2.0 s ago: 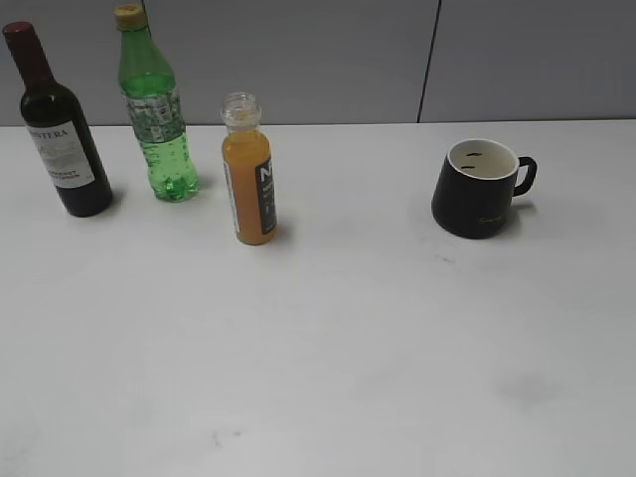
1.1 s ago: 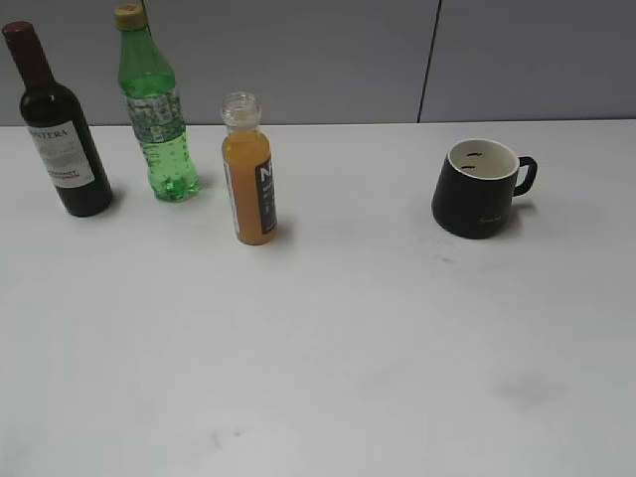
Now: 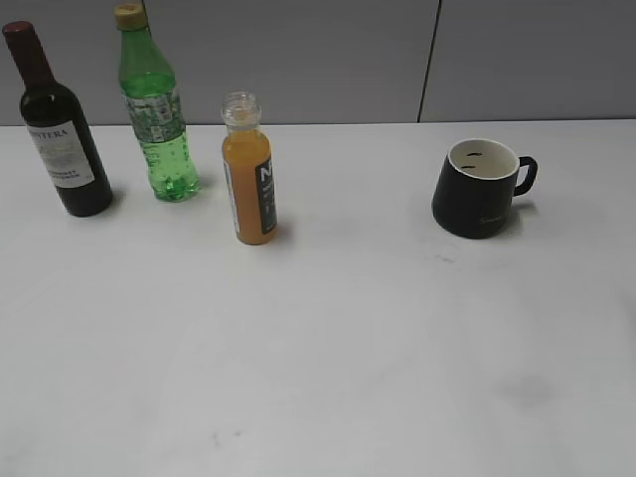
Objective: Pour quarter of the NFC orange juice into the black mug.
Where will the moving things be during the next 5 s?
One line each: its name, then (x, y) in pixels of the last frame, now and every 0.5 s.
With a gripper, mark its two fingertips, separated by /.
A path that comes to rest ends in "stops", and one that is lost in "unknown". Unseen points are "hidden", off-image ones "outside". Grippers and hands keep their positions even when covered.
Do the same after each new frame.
black mug: (480, 189) (480, 189) (480, 189) (480, 189) (480, 189) (479, 189) (477, 189) (479, 191) (491, 180) (401, 227) (343, 286)
robot's right gripper: outside (601, 136)/outside (549, 178)/(608, 171) (554, 180)/(609, 173) (536, 176)/(586, 169) (525, 166)/(571, 159) (526, 164)/(531, 163) (528, 160)/(530, 159) (547, 149)/(550, 149) (460, 180)/(463, 179) (370, 241)/(373, 240)

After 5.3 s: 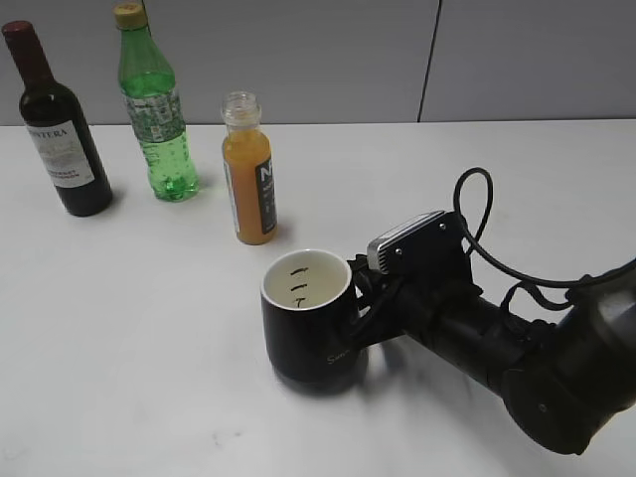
black mug: (315, 320) (309, 324) (299, 327) (294, 329) stops
robot's right gripper: (361, 256)/(363, 255) (355, 263)/(360, 261) (341, 274)/(370, 261) (337, 285)/(382, 263) (363, 309)/(410, 283) (377, 240)/(431, 213) (387, 294)/(436, 260) (426, 376)/(473, 334) (479, 387)/(536, 337) (570, 340)/outside outside

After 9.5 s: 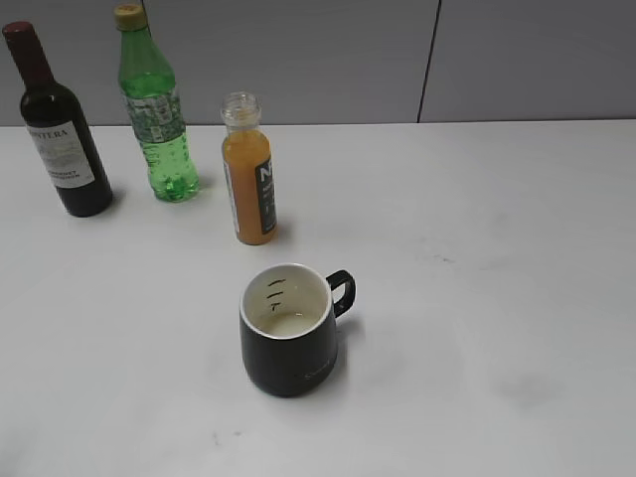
NFC orange juice bottle: (249, 172) (249, 172) (249, 172) (249, 172) (249, 172) (249, 172) (251, 168) (252, 165) (253, 164) (231, 153) (206, 168)
robot's left gripper: outside outside (11, 39)/(83, 55) (146, 140)/(196, 163) (203, 162)/(243, 188) (233, 172)/(269, 202) (254, 168)/(288, 197) (267, 172)/(299, 198) (274, 172)/(298, 192) (260, 166)/(285, 189) (225, 165)/(252, 192)

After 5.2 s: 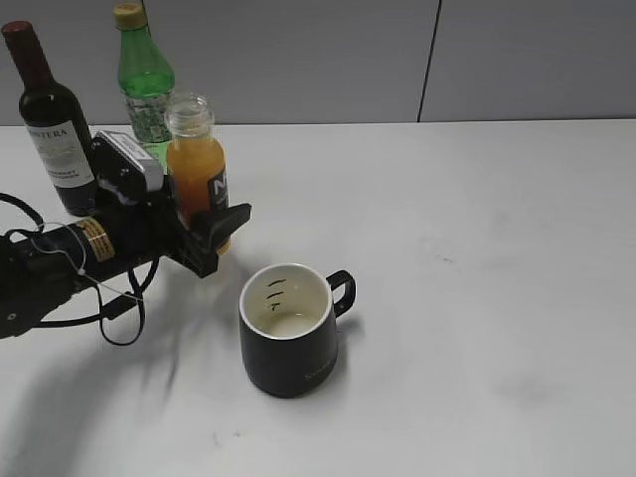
NFC orange juice bottle: (199, 178) (200, 184) (213, 198) (223, 215) (228, 228) (231, 234) stops
robot's left gripper: (222, 184)/(248, 211) (223, 184)/(248, 215) (227, 180)/(245, 220) (231, 179)/(241, 220) (237, 183)/(242, 223) (235, 181)/(238, 219) (235, 180)/(237, 218) stops

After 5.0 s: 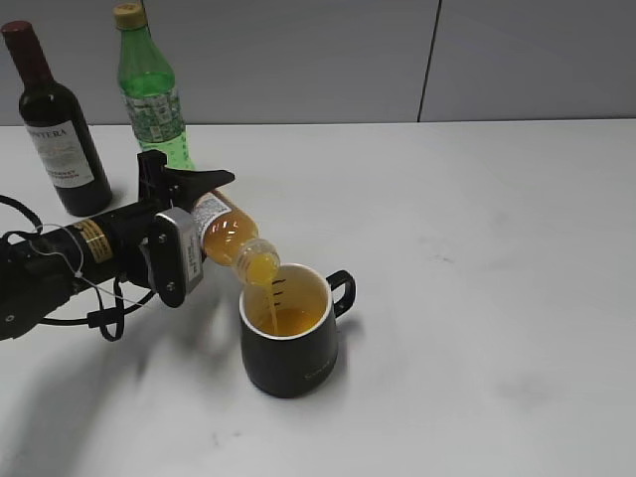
NFC orange juice bottle: (230, 234) (228, 226) (228, 226) (228, 226) (228, 226) (228, 226) (227, 227) (227, 223) (226, 218) (217, 202) (208, 188)
robot's left gripper: (233, 178)/(233, 215) (232, 170)/(233, 207) (232, 170)/(233, 207) (232, 169)/(233, 206) (232, 169)/(233, 206) (233, 170)/(232, 206) (233, 170)/(232, 206) (233, 170)/(232, 206) (232, 169)/(233, 207) (231, 180)/(246, 221) (220, 183)/(247, 208)

